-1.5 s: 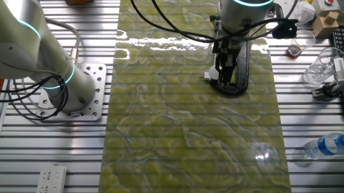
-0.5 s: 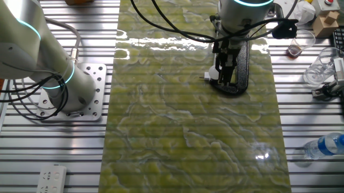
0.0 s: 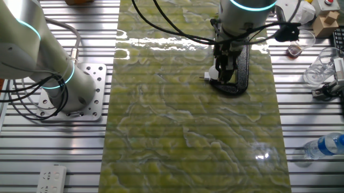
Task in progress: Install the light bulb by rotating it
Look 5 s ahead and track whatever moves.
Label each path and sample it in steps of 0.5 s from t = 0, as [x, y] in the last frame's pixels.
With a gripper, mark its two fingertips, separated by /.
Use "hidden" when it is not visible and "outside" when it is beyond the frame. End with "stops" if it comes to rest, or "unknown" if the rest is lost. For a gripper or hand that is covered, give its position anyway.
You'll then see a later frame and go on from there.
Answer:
gripper: [219, 53]/[221, 82] [218, 59]/[221, 79] [218, 67]/[219, 72] [219, 69]/[219, 70] [219, 69]/[219, 70] [219, 69]/[219, 70] [219, 69]/[219, 70] [218, 70]/[218, 70] [215, 71]/[215, 71] [209, 79]/[209, 79] [210, 84]/[210, 84]

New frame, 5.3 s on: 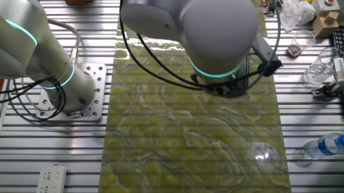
gripper: [211, 79]/[215, 84] [208, 70]/[216, 83] [206, 69]/[217, 83] [209, 68]/[222, 83] [209, 65]/[224, 83] [210, 64]/[225, 82] [210, 64]/[224, 80] stops

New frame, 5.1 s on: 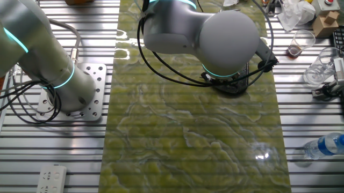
gripper: [211, 66]/[222, 78] [212, 66]/[221, 77] [215, 64]/[223, 74] [218, 62]/[226, 73] [218, 61]/[227, 72] [217, 62]/[228, 70] [216, 64]/[229, 69] [215, 65]/[228, 67] stops

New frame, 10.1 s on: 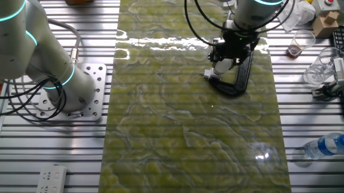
white light bulb: [223, 66] [221, 65] [222, 63] [222, 61] [223, 59] [223, 59] [223, 59] [222, 61] [221, 63] stops
gripper: [215, 66]/[227, 68] [214, 65]/[227, 66] [214, 64]/[227, 65] [215, 62]/[228, 63] [215, 59]/[229, 61] [216, 57]/[229, 62] [216, 59]/[229, 63] [215, 60]/[228, 65] [214, 62]/[227, 66] stops

